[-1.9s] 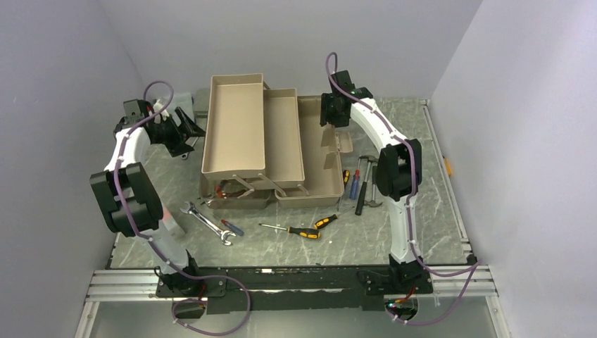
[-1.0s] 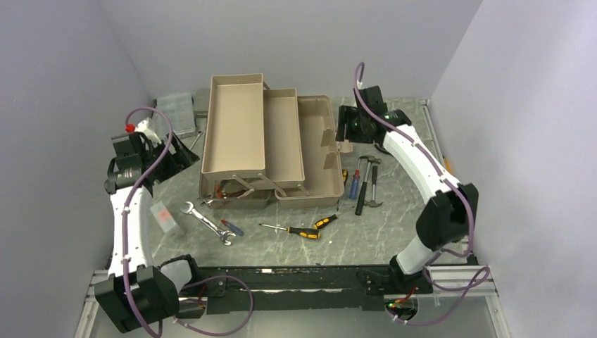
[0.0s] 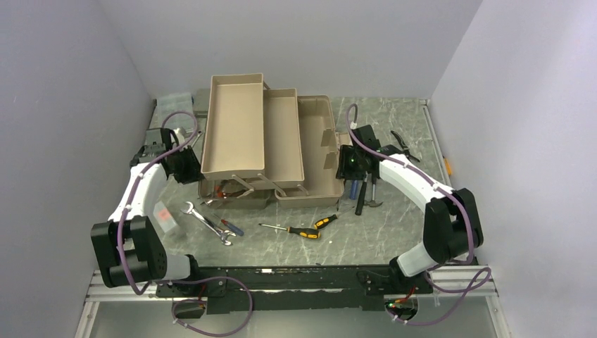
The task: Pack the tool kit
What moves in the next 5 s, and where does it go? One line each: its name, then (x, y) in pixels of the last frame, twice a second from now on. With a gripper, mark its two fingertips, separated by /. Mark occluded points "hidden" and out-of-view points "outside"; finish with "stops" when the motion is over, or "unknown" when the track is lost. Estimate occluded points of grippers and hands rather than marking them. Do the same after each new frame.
beige cantilever toolbox: (273, 143) (278, 142) (291, 142) (302, 140) (305, 139) (299, 137) stops
small black and yellow screwdriver: (343, 187) (345, 187) (356, 188) (365, 189) (370, 188) (370, 188) (368, 188) (368, 188) (368, 188) (368, 188) (372, 183)
blue and red screwdriver: (355, 180) (355, 180) (362, 182) (371, 182) (376, 181) stops
black-handled hammer: (364, 185) (364, 185) (367, 186) (373, 186) (379, 185) stops
small claw hammer: (374, 188) (374, 188) (376, 188) (383, 188) (388, 188) stops
orange and black pliers: (220, 195) (219, 194) (218, 192) (218, 191) (218, 190) (213, 190) (209, 190) (209, 190) (209, 190) (209, 190) hidden
robot's left gripper: (202, 178)/(206, 176) (211, 173)/(211, 173) (227, 172)/(227, 172) (238, 168)/(238, 168) (247, 170)/(247, 170) (231, 168)/(231, 168) (228, 167)/(235, 163) (211, 172)/(233, 165) (190, 186)/(214, 177) (188, 183)/(210, 174) (205, 178)/(224, 176)
robot's right gripper: (337, 176)/(345, 177) (343, 175)/(343, 175) (356, 175)/(357, 175) (365, 175)/(366, 176) (373, 174)/(374, 175) (357, 173)/(358, 173) (350, 159)/(361, 161) (371, 146)/(385, 151) (382, 165)/(394, 171) (376, 171)/(386, 176) (368, 174)/(375, 177)

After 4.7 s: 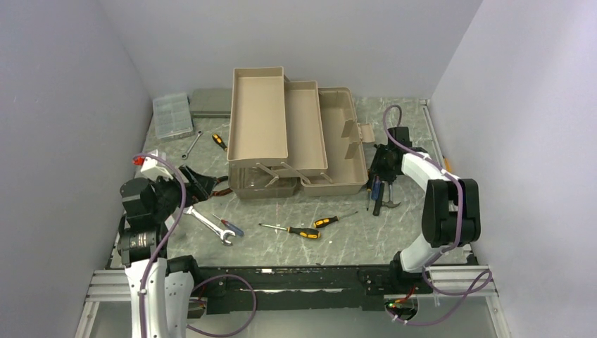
small black and yellow screwdriver: (368, 188) (375, 179) (381, 170) (361, 159) (339, 153) (332, 162) stops
large black and yellow screwdriver: (292, 231) (292, 231) (292, 231) (292, 231) (292, 231) (292, 231) hidden hidden hidden (300, 221) (329, 172)
robot's left gripper: (193, 184)/(215, 178) (218, 175)/(236, 183) (241, 184)/(255, 200) (276, 206)/(287, 232) (290, 217)/(297, 247) (294, 223)/(299, 252) (303, 230)/(304, 257) (306, 223)/(308, 247) (306, 239)/(306, 242) (320, 222)/(321, 228) (336, 154)/(341, 157)
robot's right gripper: (371, 174)/(380, 178) (368, 177)/(373, 179) (378, 166)/(384, 168) (372, 128)/(378, 129) (332, 142)/(338, 143) (328, 142)/(344, 145) (359, 118)/(378, 122) (365, 123)/(383, 127) (367, 127)/(383, 131) (372, 129)/(387, 133) (382, 130)/(395, 134)

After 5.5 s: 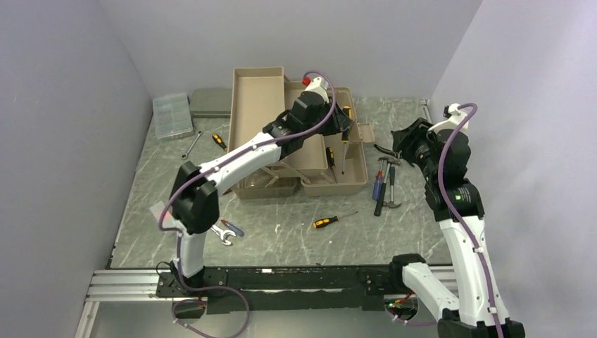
large black and yellow screwdriver: (345, 137) (345, 142) (343, 151) stops
black and yellow screwdriver: (333, 219) (333, 219) (333, 219) (333, 219) (333, 219) (333, 219) (333, 219) (333, 219) (334, 219) (347, 211) (352, 162)
robot's left gripper: (346, 123)/(351, 122) (344, 124)/(349, 122) (342, 128)/(358, 123) (348, 96)/(369, 101) (268, 128)/(293, 143) (251, 180)/(272, 196) (249, 185)/(270, 202) (238, 186)/(259, 207) (215, 184)/(242, 199) (191, 183)/(223, 186) (179, 173)/(212, 169)
robot's right gripper: (397, 132)/(409, 138) (399, 136)/(411, 142) (397, 137)/(410, 143) (390, 149)/(404, 155) (374, 163)/(389, 169) (363, 195)/(377, 207) (347, 213)/(358, 226) (322, 209)/(332, 221) (324, 216)/(330, 223) (341, 216)/(343, 219) (360, 167)/(363, 169)

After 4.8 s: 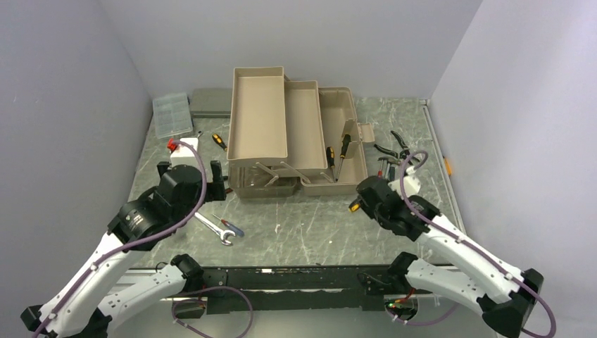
black and yellow screwdriver: (365, 197) (330, 105) (304, 134) (295, 138) stops
black and yellow screwdriver: (224, 147) (224, 147) (224, 147) (224, 147) (224, 147) (224, 147) (222, 143) (214, 109) (225, 86) (283, 100) (302, 119)
robot's left gripper: (189, 179)/(222, 178) (164, 165)/(194, 153) (179, 163)/(198, 143) (193, 159)/(207, 138) (206, 148)/(218, 130) (212, 145)/(221, 134) (212, 145)/(215, 142) (169, 102)/(173, 99) (224, 62)/(228, 61) (285, 82)/(288, 80) (297, 102)/(302, 99)
robot's right gripper: (362, 197)/(365, 199) (327, 117)/(331, 117) (299, 136)/(307, 136) (299, 128)/(311, 127) (321, 108)/(334, 108) (322, 113)/(334, 115) (329, 112)/(341, 114) (332, 116)/(344, 118) (333, 118)/(344, 120) (334, 121)/(345, 123) (353, 116)/(363, 119)

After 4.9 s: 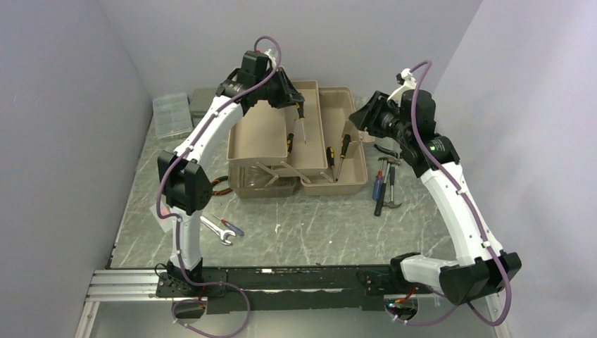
black and yellow screwdriver: (301, 119) (305, 125) (309, 131) (312, 137) stops
blue and red screwdriver: (378, 181) (378, 181) (378, 181) (378, 181) (378, 181) (378, 181) (376, 179) (381, 169) (378, 178) (374, 186) (374, 185)
robot's left gripper: (298, 101)/(302, 99) (290, 95)/(306, 86) (271, 76)/(294, 74) (223, 132)/(251, 137) (172, 180)/(205, 176) (164, 190)/(195, 180) stops
robot's right gripper: (351, 116)/(362, 119) (362, 116)/(372, 120) (374, 136)/(387, 142) (378, 173)/(394, 181) (381, 184)/(393, 190) (376, 187)/(383, 190) (373, 186)/(379, 188) (376, 183)/(382, 185) (384, 165)/(385, 165) (372, 187)/(382, 192) (367, 189)/(377, 194)

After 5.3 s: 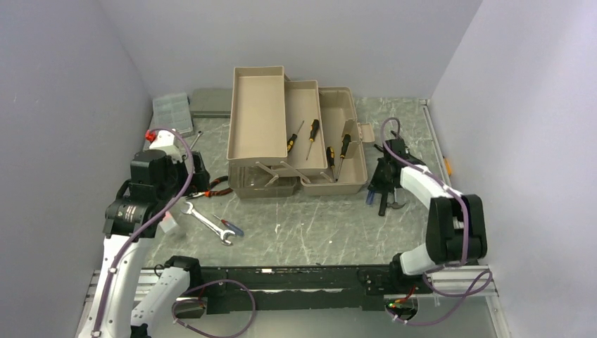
blue and red screwdriver: (374, 185) (364, 154) (320, 144) (303, 135) (290, 126) (260, 115) (253, 126) (243, 129) (238, 130) stops
robot's left gripper: (178, 178)/(208, 174) (236, 168)/(252, 176) (286, 171)/(296, 180) (302, 162)/(311, 168) (292, 155)/(296, 156) (257, 136)/(262, 136) (243, 134)/(264, 134) (180, 177)/(208, 162) (198, 234)/(216, 216) (223, 229)/(235, 215) (226, 230)/(233, 219)
robot's right gripper: (373, 188)/(375, 189) (373, 155)/(375, 156) (316, 155)/(318, 155) (299, 150)/(300, 150) (297, 149)/(307, 150) (317, 143)/(331, 145) (320, 146)/(336, 148) (323, 149)/(340, 150) (331, 154)/(348, 154) (347, 158)/(370, 162) (356, 161)/(381, 166)

